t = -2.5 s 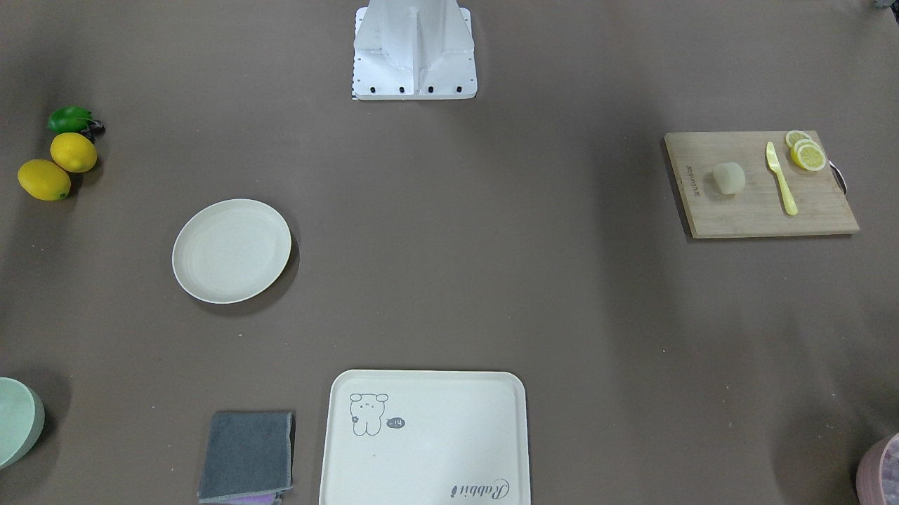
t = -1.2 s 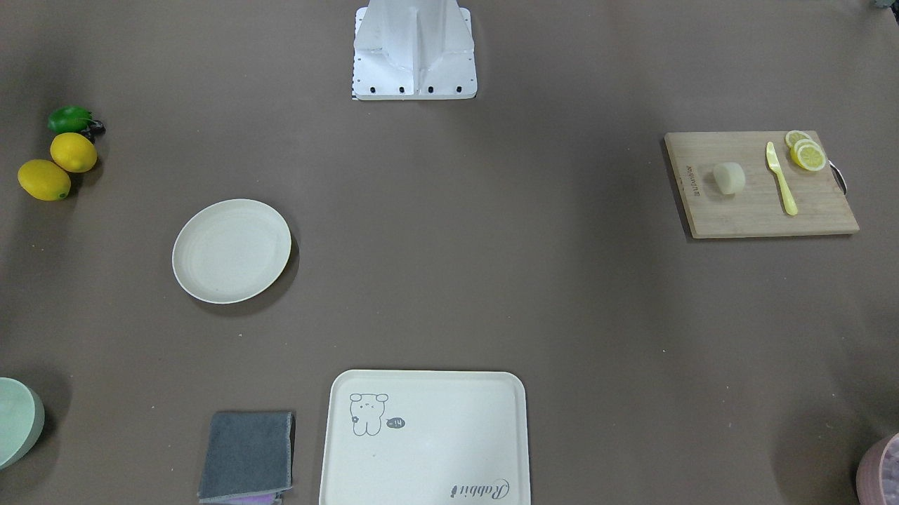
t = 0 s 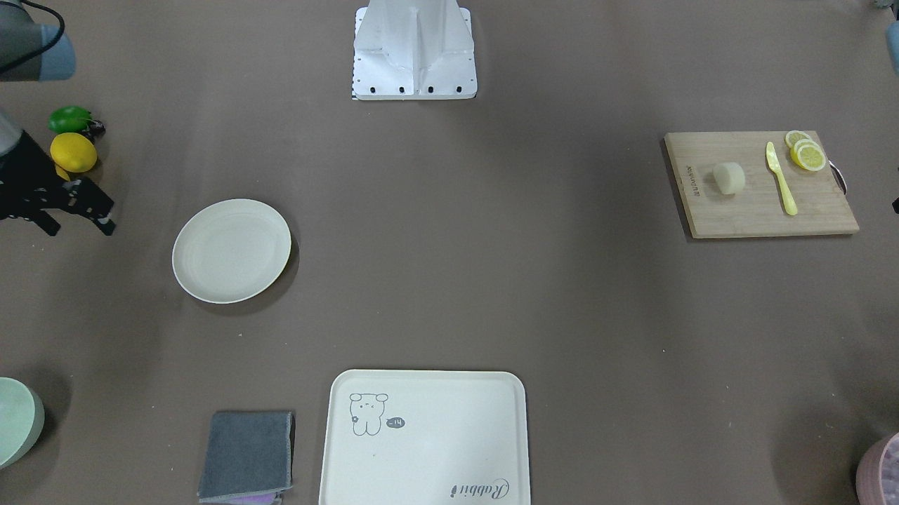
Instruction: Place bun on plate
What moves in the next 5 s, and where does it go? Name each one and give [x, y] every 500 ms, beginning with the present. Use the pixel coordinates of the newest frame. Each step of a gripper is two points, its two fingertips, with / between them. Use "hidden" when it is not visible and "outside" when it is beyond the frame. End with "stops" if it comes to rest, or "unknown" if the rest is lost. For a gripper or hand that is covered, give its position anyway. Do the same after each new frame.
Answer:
round white plate: [232, 251] [232, 251] [261, 250] [293, 249] [325, 248] [375, 237] [427, 223] [444, 220] stops
left gripper: [110, 231]/[53, 233] [182, 238]/[136, 241] [216, 238]/[183, 241] [245, 238]/[225, 241] [275, 237]/[267, 241] [329, 222]/[320, 224] [387, 205]/[374, 205] [364, 210]/[338, 209] [303, 227]/[257, 223] [235, 240]/[174, 235] [144, 240]/[78, 238]
right gripper: outside outside outside outside outside outside [882, 212]/[898, 222] [847, 205]/[873, 215] [796, 196]/[834, 205] [751, 188]/[797, 197] [728, 189]/[766, 194]

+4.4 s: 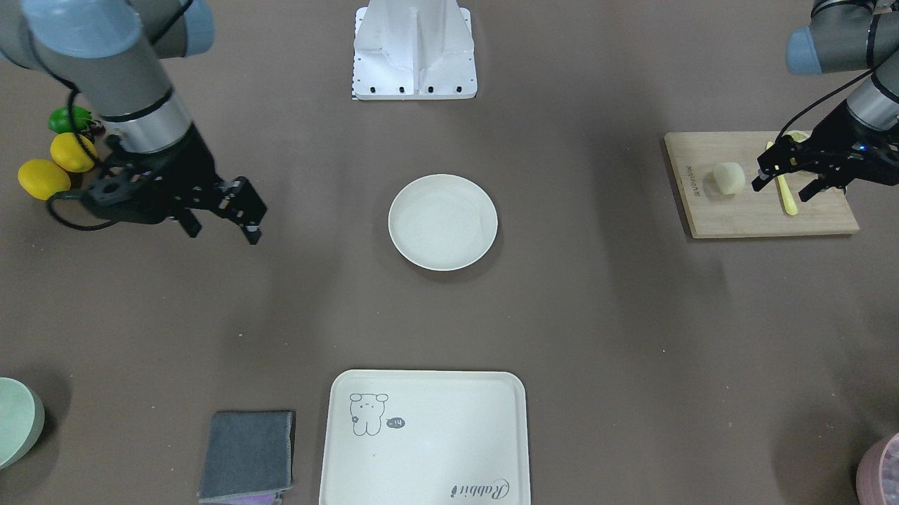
pale steamed bun: [728, 178] [729, 179] [730, 180] [725, 180] [666, 192] [604, 205] [525, 205] [455, 206] [447, 211] [439, 217] [438, 217]
left gripper: [254, 240]/[194, 234] [163, 240]/[98, 237] [78, 240]/[10, 240] [76, 241]/[6, 240] [66, 241]/[3, 238] [56, 240]/[0, 237] outside outside outside outside outside
right gripper: [756, 188]/[804, 198] [733, 189]/[772, 195] [712, 189]/[742, 192] [711, 189]/[728, 192] [654, 204]/[671, 207] [596, 217]/[611, 222] [514, 216]/[531, 219] [442, 214]/[461, 217] [431, 211]/[465, 217] [419, 208]/[469, 217] outside

